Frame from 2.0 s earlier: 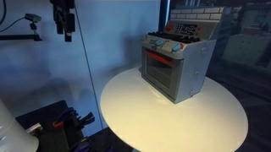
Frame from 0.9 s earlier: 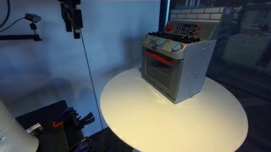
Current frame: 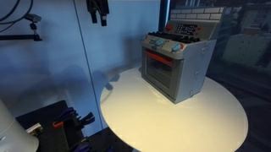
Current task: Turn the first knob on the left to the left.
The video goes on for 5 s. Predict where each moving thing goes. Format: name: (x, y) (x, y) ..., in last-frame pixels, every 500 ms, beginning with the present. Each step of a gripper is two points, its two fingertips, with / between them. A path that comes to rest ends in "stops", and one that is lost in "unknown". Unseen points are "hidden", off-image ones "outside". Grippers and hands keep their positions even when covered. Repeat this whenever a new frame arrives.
gripper: (104, 26)/(96, 24) (118, 26)/(110, 25) (129, 30)/(122, 28) (131, 31)/(124, 30) (131, 31)/(124, 30) (131, 33)/(125, 31) (135, 37)/(128, 34) (137, 39)/(131, 35) (138, 38)/(132, 33) stops

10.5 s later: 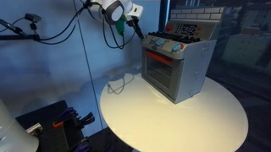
gripper: (142, 38)/(139, 31) (143, 39)/(142, 36) stops

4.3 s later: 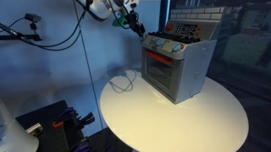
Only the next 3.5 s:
gripper: (143, 37)/(142, 37) (143, 37)/(142, 37) (144, 37)/(142, 37) (147, 33)/(141, 34) (144, 31)/(137, 32) (138, 30)/(131, 30) (131, 28)/(124, 28) (122, 25)/(117, 24)

